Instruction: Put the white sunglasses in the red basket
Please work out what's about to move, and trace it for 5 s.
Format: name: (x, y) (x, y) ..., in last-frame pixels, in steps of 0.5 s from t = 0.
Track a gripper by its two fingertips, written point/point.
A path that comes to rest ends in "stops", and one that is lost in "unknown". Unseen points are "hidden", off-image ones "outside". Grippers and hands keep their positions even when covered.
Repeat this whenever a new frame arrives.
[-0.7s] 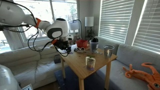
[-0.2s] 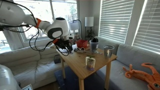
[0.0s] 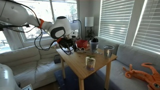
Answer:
white sunglasses: (80, 50) (80, 50) (80, 50) (80, 50) (80, 50) (81, 50) (82, 47) (82, 40) (83, 37) (84, 37) (84, 38)
gripper: (75, 51)/(70, 47) (83, 51)/(79, 48) (82, 49)/(78, 46) (80, 49)/(78, 45) (77, 49)/(77, 46) (78, 51)/(78, 49) (78, 49)/(78, 48) (79, 39)/(79, 39) (80, 40)/(79, 39) (82, 38)/(81, 38) (82, 40)/(81, 40)

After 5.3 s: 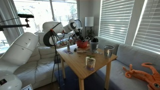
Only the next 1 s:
gripper: (84, 42)/(83, 42) (84, 42)/(83, 42) (83, 36)/(80, 36)

